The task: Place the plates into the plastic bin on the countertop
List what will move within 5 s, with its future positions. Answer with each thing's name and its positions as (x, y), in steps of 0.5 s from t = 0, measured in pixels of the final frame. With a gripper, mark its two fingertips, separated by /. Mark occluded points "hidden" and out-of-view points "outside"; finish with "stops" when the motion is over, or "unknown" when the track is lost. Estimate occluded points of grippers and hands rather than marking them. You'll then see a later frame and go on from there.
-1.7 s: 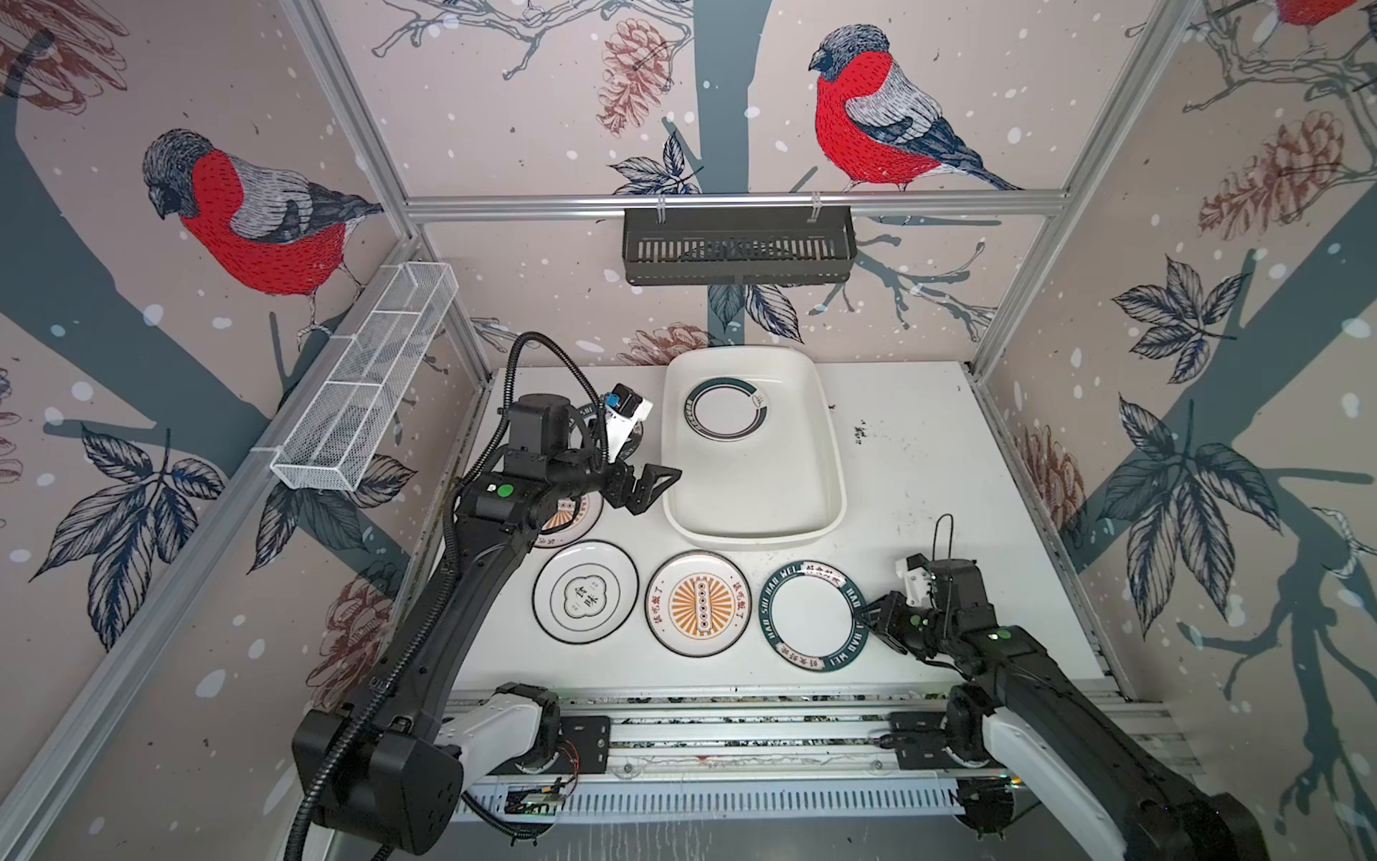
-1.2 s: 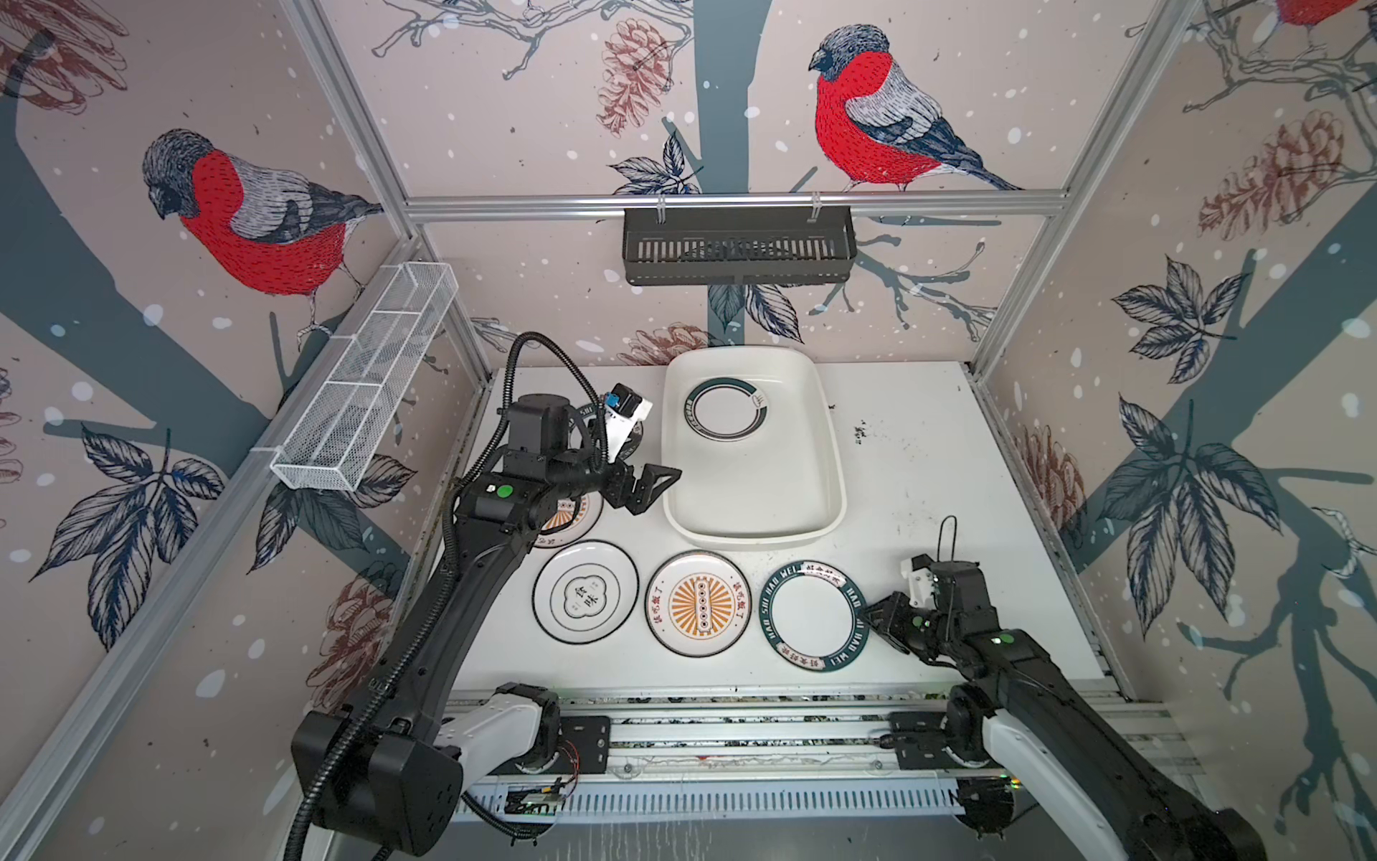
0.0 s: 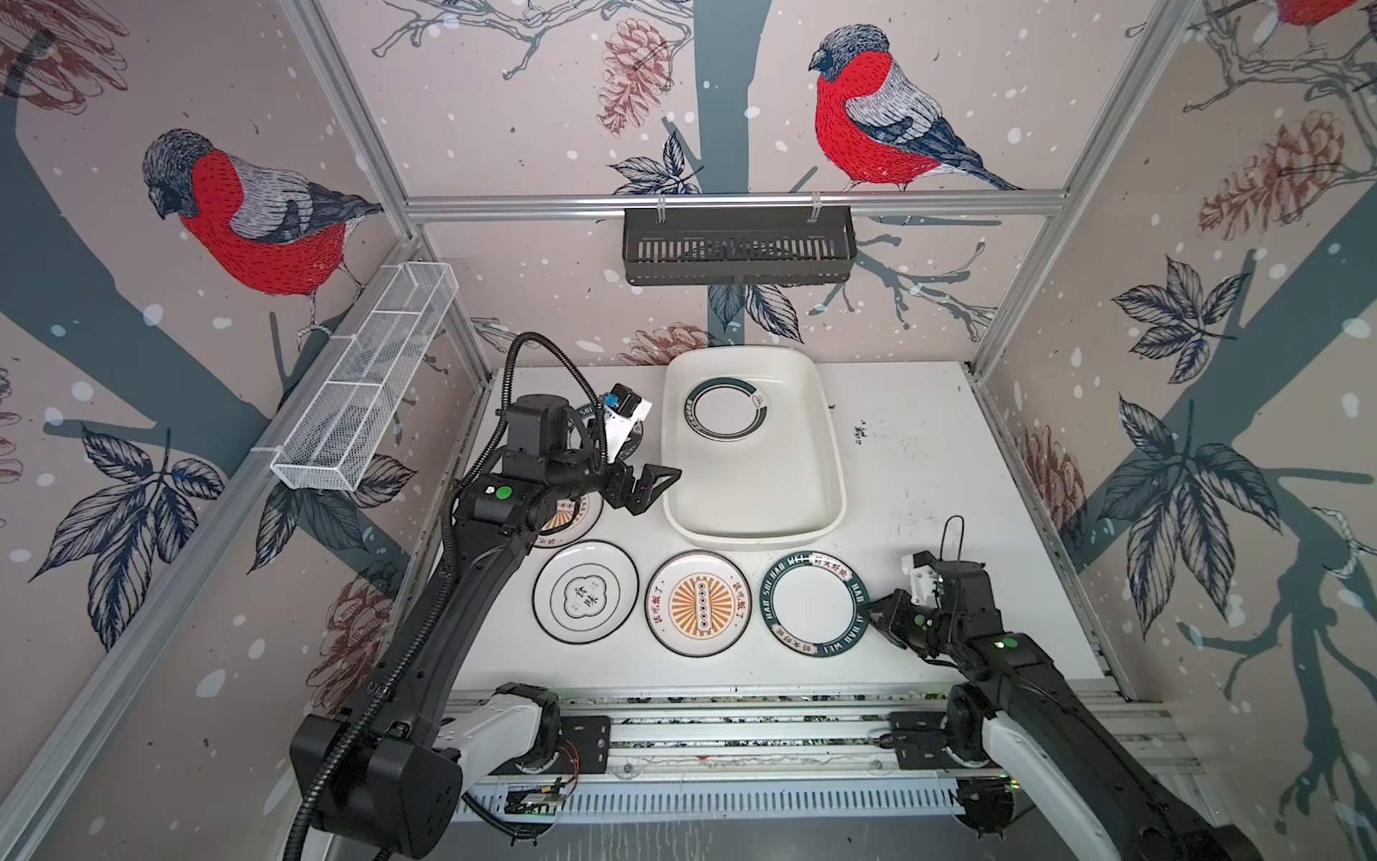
green-rimmed plate: (815, 603) (825, 595) (840, 587) (858, 579) (875, 568) (893, 557) (904, 546) (916, 535) (921, 512) (891, 478) (836, 448)
robot's right gripper: (861, 611)/(862, 612) (870, 604)/(871, 605) (888, 591)/(889, 593) (907, 589)/(908, 591) (919, 583)/(921, 584) (939, 566)/(940, 567) (951, 556)/(952, 557) (963, 543)/(965, 544) (967, 518)/(969, 519) (935, 481)/(937, 482) (878, 447)/(879, 447)

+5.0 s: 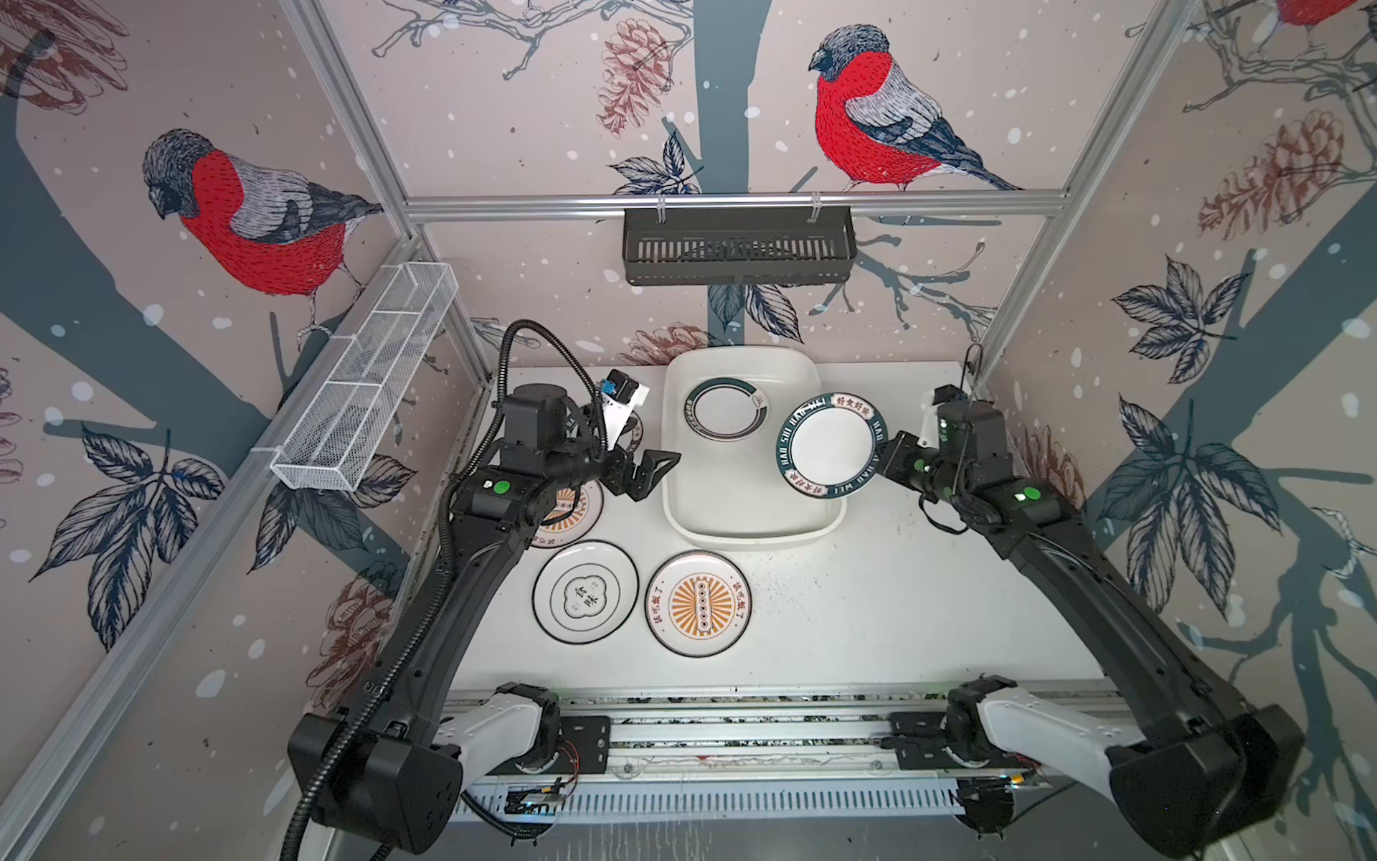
green-rimmed plate: (833, 446) (799, 427) (767, 405) (748, 405) (742, 407) (739, 406) stops
robot's right gripper: (875, 444)/(877, 445) (840, 426)/(841, 426) (804, 400)/(806, 401) (781, 401)/(783, 401) (778, 405)/(779, 406) (776, 401)/(777, 402) (771, 404)/(772, 405) stops

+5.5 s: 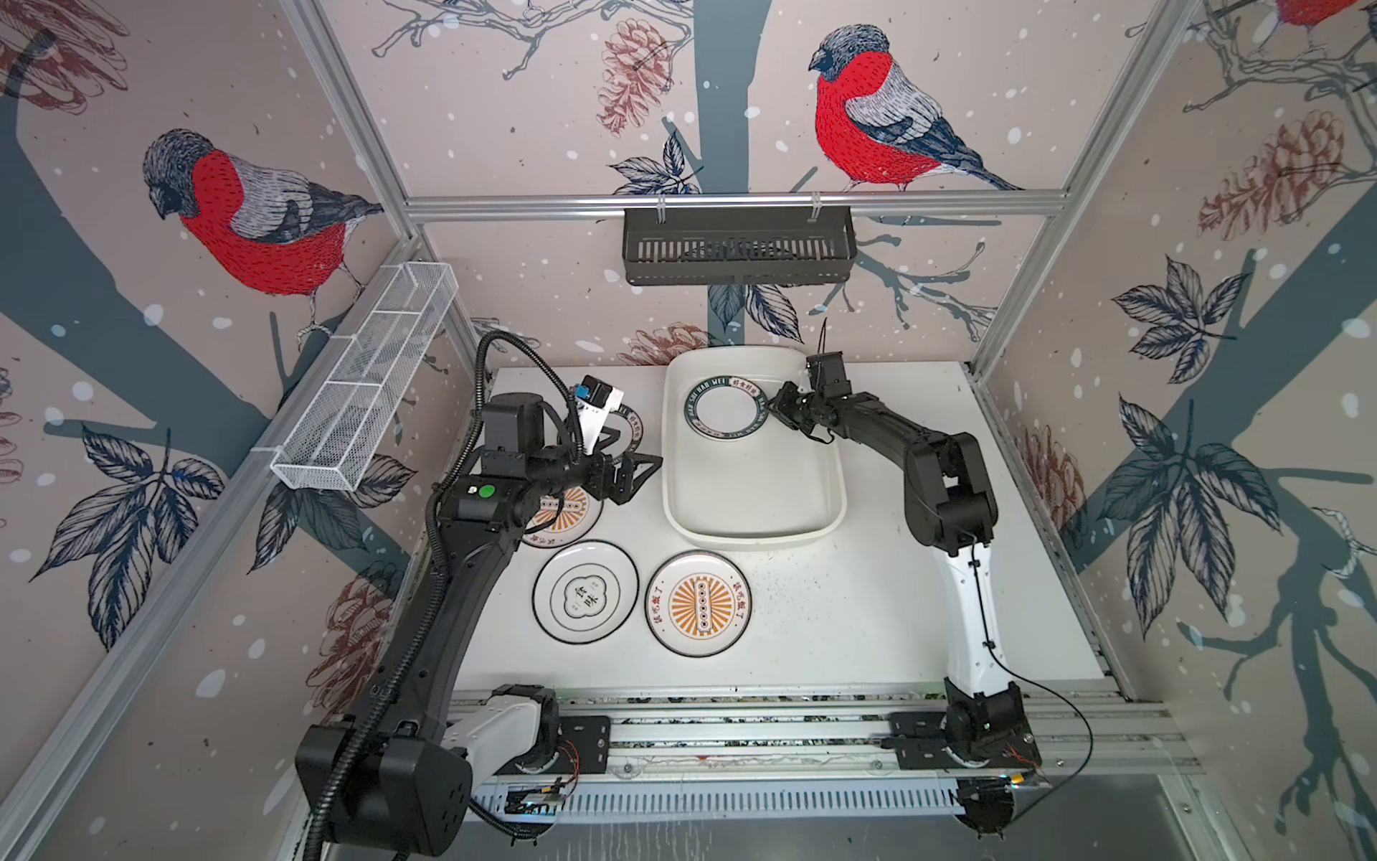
robot's right gripper: (764, 404)/(769, 409) (766, 399)/(771, 403) (808, 415)/(818, 421) (832, 494)/(845, 498) (826, 523)/(839, 526) (808, 542)/(821, 543) (777, 607)/(791, 605) (769, 627)/(783, 628) (758, 622)/(771, 626) (746, 616)/(758, 621) (741, 611)/(751, 615)

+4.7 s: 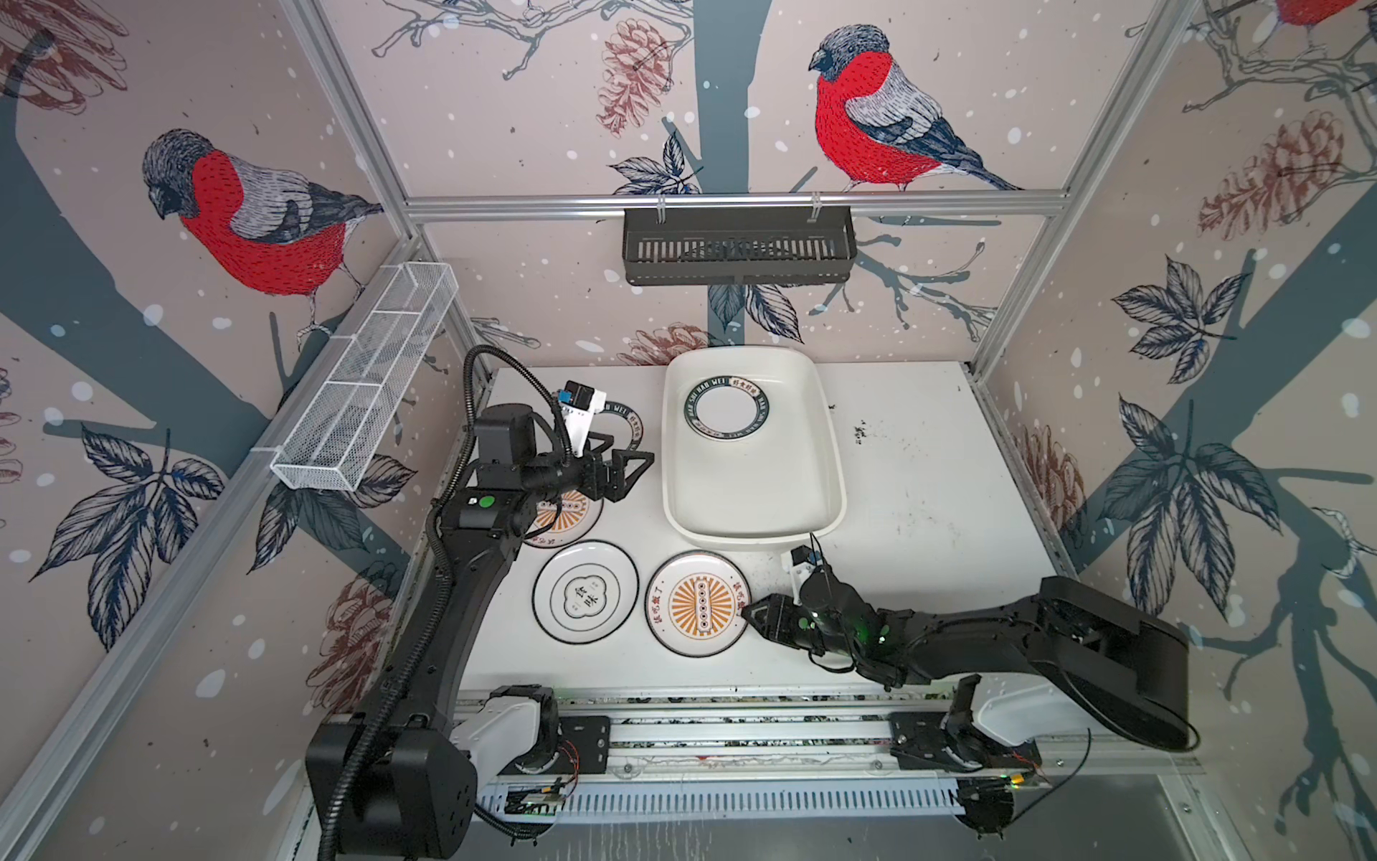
orange sunburst plate: (697, 603) (697, 603) (697, 603) (697, 603) (697, 603) (700, 603) (705, 603) (709, 605) (700, 601) (687, 596) (698, 557)
robot's left gripper: (616, 439)/(652, 457) (617, 442)/(653, 460) (618, 442)/(653, 461) (618, 444)/(653, 463) (618, 445)/(653, 464) (618, 446)/(653, 464) (618, 446)/(653, 464) (618, 446)/(653, 464) (614, 439)/(651, 458) (606, 426)/(645, 448) (601, 415)/(640, 439)
robot's right gripper: (743, 611)/(754, 616) (742, 612)/(751, 616) (737, 608)/(745, 612) (741, 607)/(747, 610) (741, 607)/(745, 609) (743, 604)/(744, 605) (753, 605)/(755, 605) (754, 605)/(755, 605) (751, 605)/(752, 606) (728, 598)/(729, 598) (750, 515)/(751, 515)

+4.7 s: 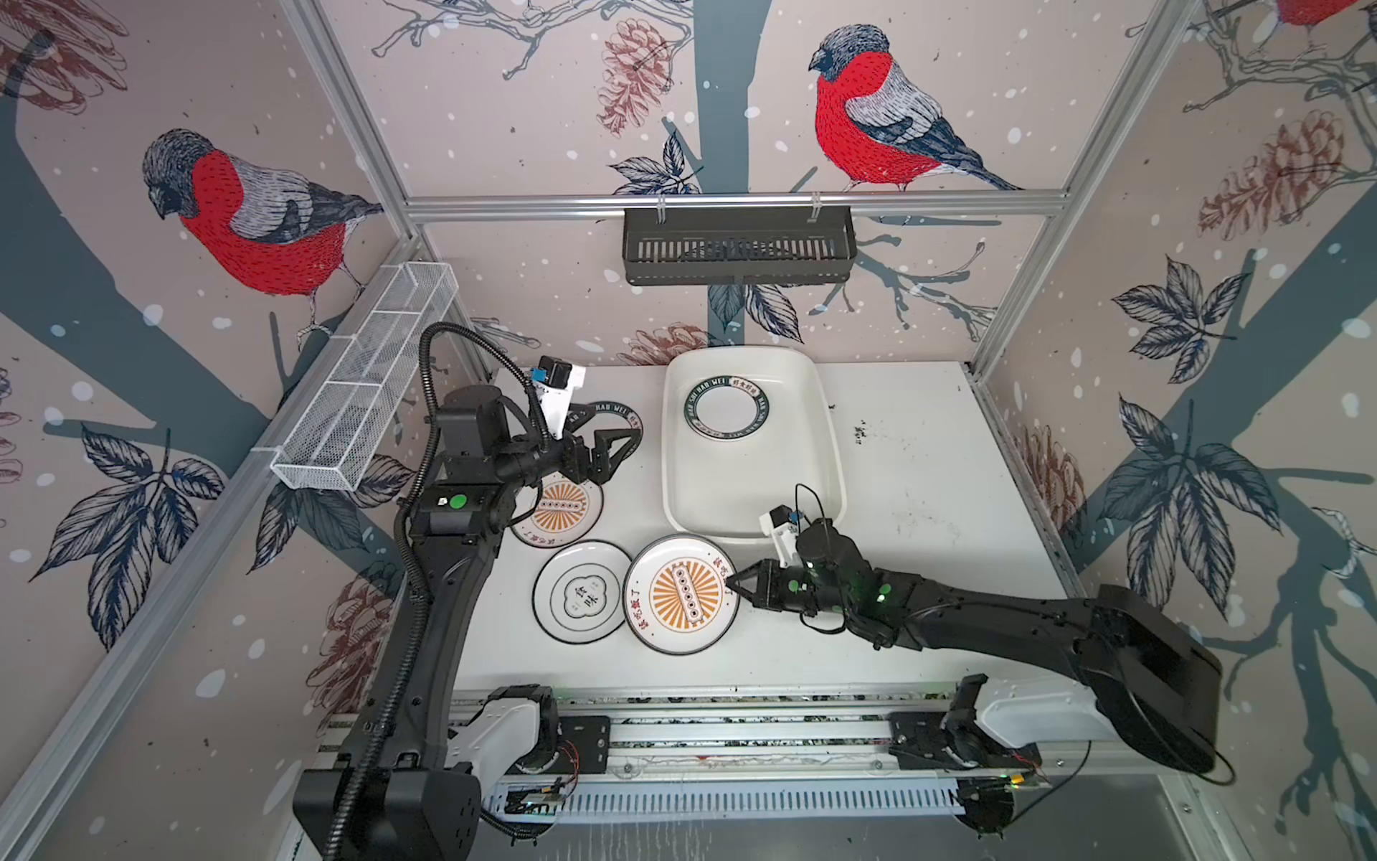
orange sunburst plate: (682, 594) (709, 532) (736, 469) (736, 474) stops
robot's right gripper: (729, 578)/(730, 578) (768, 483)/(769, 484) (776, 465)/(777, 465) (774, 464)/(775, 464) (775, 468)/(776, 469) (775, 472)/(777, 472) (774, 473)/(777, 475) (775, 477)/(778, 478) (774, 479)/(778, 481) (772, 477)/(780, 480) (788, 434)/(799, 438)

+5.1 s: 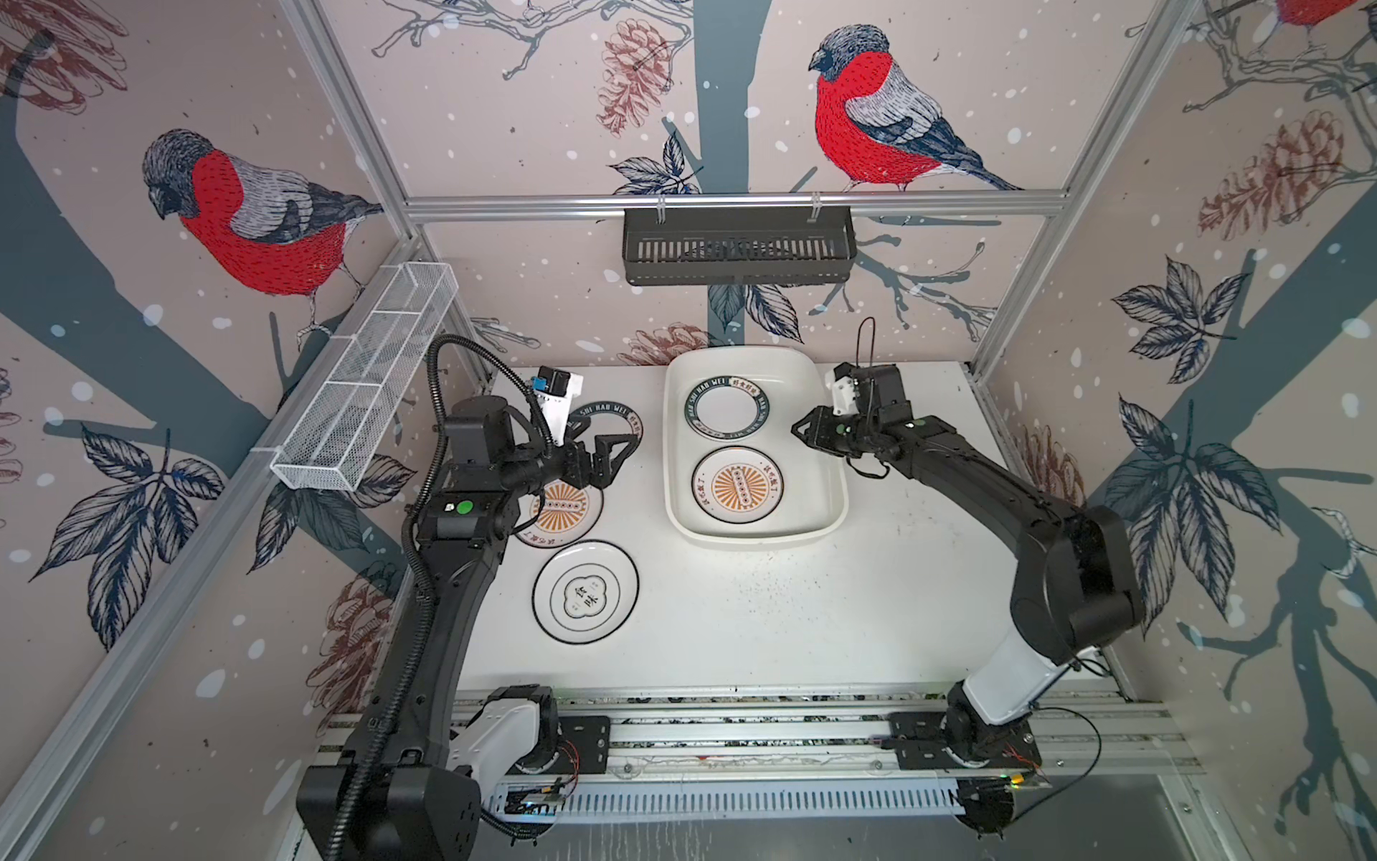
robot's left gripper: (593, 420)/(635, 438) (584, 420)/(622, 435) (596, 437)/(604, 440) (570, 453)/(610, 469) (567, 475)/(610, 499) (552, 453)/(600, 469) (556, 448)/(604, 462) stops
robot's right gripper: (791, 426)/(801, 430) (743, 478)/(754, 478) (709, 540)/(721, 536) (681, 579)/(697, 574) (659, 598)/(677, 594) (635, 604)/(653, 603) (627, 605)/(644, 603) (625, 599)/(639, 598) (621, 593)/(633, 593) stops

